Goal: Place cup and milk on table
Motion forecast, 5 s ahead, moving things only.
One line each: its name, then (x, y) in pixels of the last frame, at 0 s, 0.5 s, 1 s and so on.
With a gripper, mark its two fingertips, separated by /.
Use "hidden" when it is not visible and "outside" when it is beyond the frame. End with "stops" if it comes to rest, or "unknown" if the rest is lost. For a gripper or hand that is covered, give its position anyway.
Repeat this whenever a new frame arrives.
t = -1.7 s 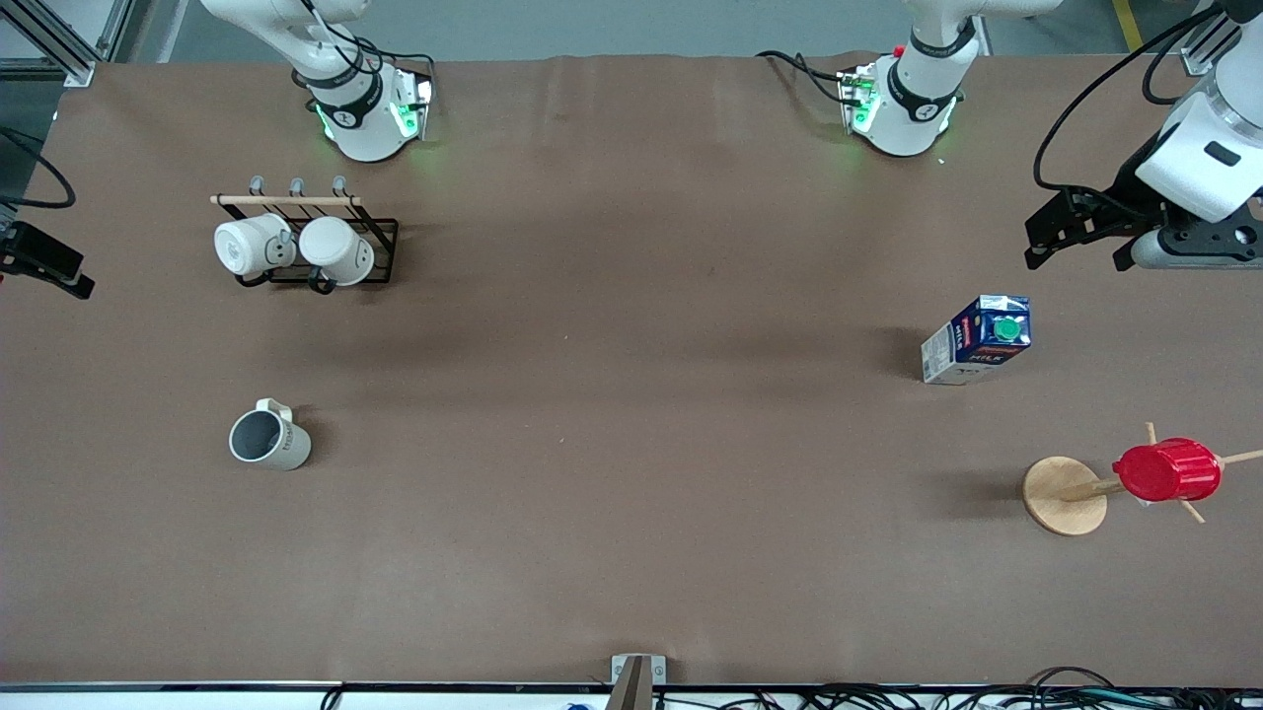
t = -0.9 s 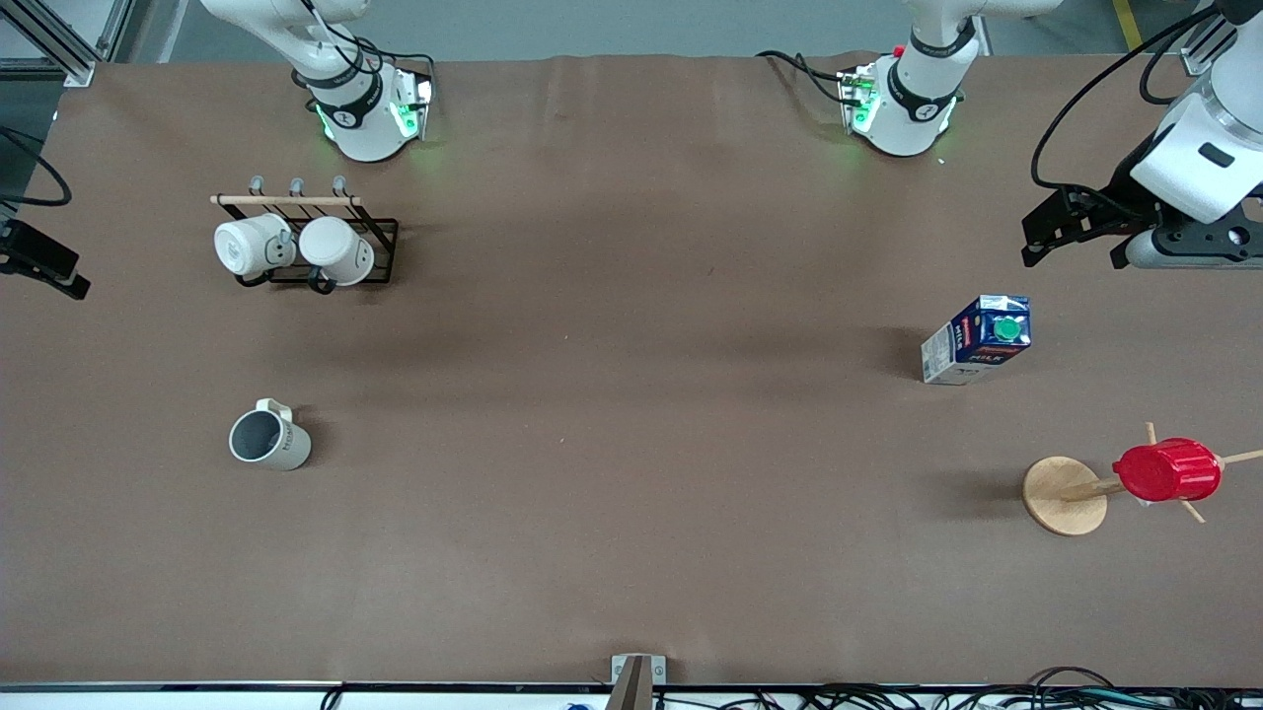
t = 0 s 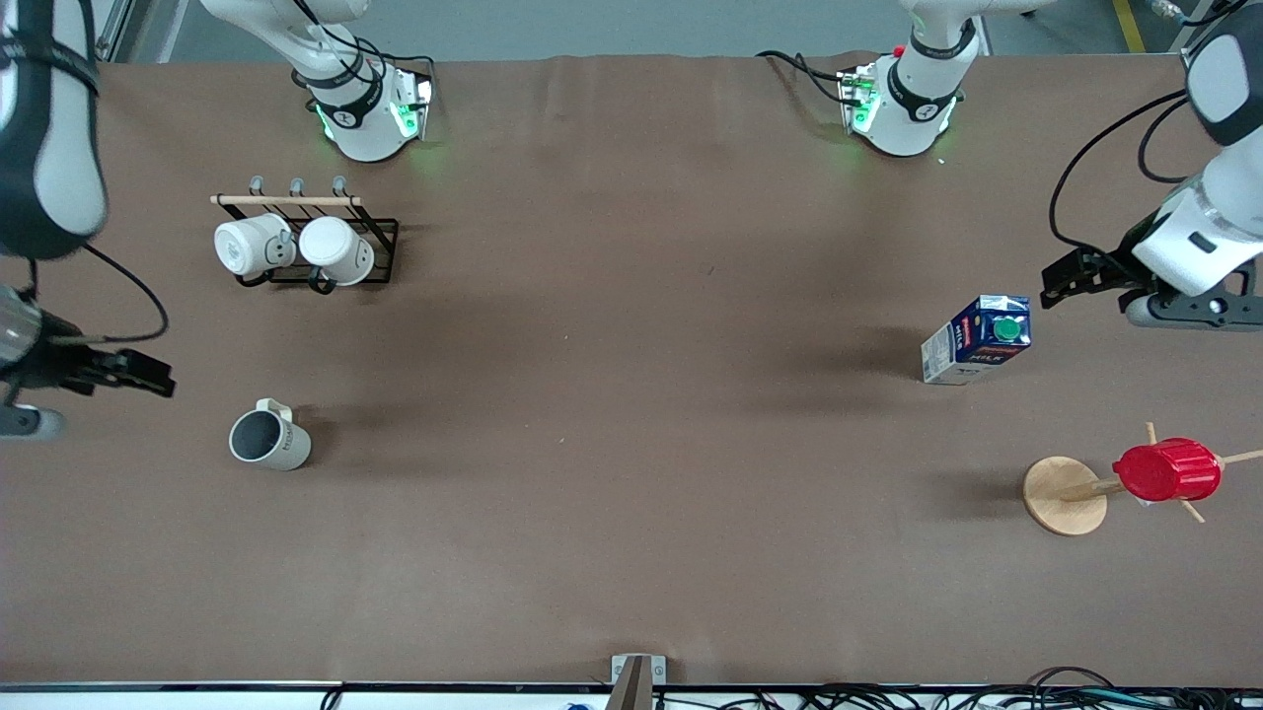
grey mug: (268, 436) (268, 436) (268, 436) (268, 436) (272, 436) (336, 424) (461, 405) (596, 388) (617, 384) (626, 381) (628, 381)
blue and white milk carton: (977, 339) (977, 339) (977, 339) (977, 339) (977, 339) (977, 339) (976, 340) (975, 341) (940, 352) (902, 364) (798, 358)
robot's left gripper: (1046, 303)/(1118, 307) (1014, 324)/(1077, 325) (996, 336)/(1055, 335) (985, 344)/(1042, 343) (978, 344)/(1035, 343) (972, 339)/(1028, 338) (970, 337)/(1025, 337) (972, 338)/(1017, 338) (979, 344)/(1015, 345) (930, 359)/(968, 361) (788, 357)/(826, 356)
robot's right gripper: (93, 388)/(167, 389) (150, 433)/(216, 430) (185, 443)/(244, 439) (208, 442)/(261, 439) (235, 444)/(251, 443) (274, 431)/(277, 431) (460, 397)/(463, 397) (579, 387)/(582, 387) (603, 381)/(606, 381) (589, 380)/(625, 383) (509, 408)/(570, 418)

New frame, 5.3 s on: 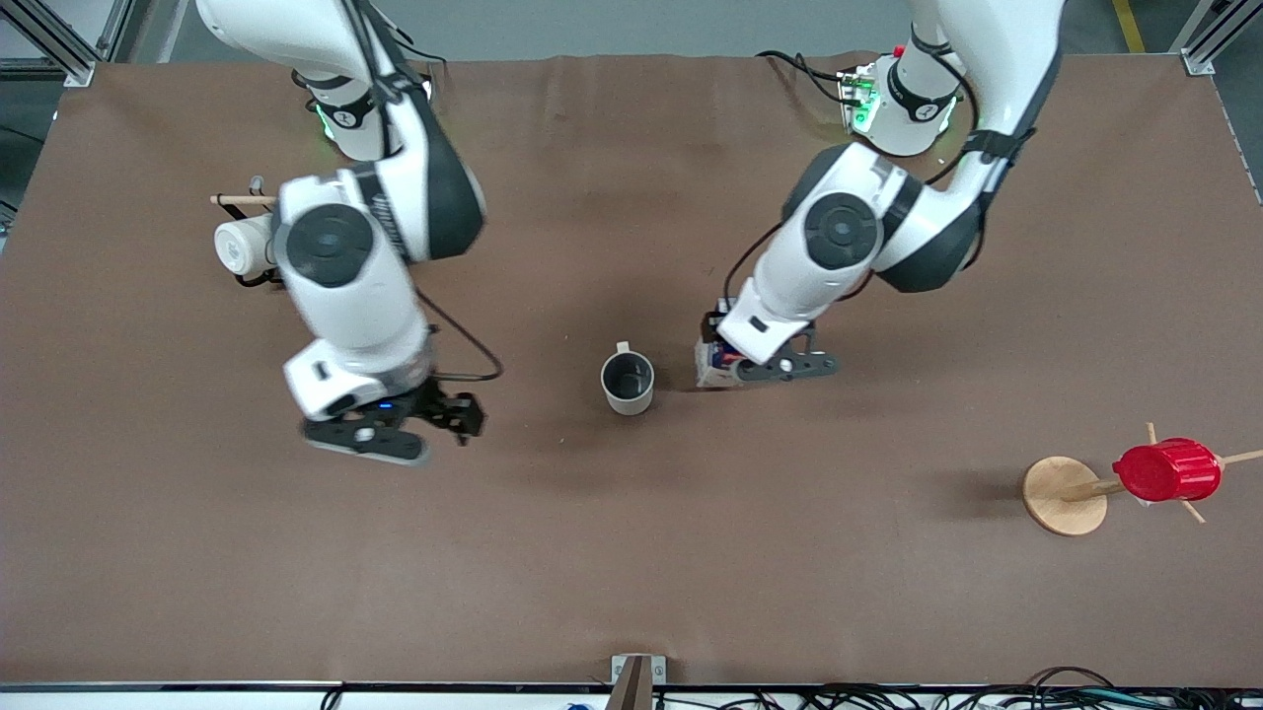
blue and white milk carton: (730, 349) (697, 353) hidden hidden hidden hidden (710, 363) stops
robot's left gripper: (721, 342)/(758, 339) (683, 345)/(719, 341) (691, 363)/(727, 360) (691, 364)/(727, 363) (685, 362)/(730, 362) (679, 366)/(741, 366) (751, 362)/(820, 359) (852, 335)/(925, 336) (945, 320)/(1021, 325) (1020, 263)/(1102, 270) (1039, 262)/(1120, 268)
robot's right gripper: (393, 425)/(461, 438) (173, 401)/(251, 415) (5, 316)/(87, 327) (0, 282)/(82, 288) (13, 277)/(94, 286) (9, 272)/(92, 280) (22, 273)/(103, 280) (15, 282)/(97, 288) stops

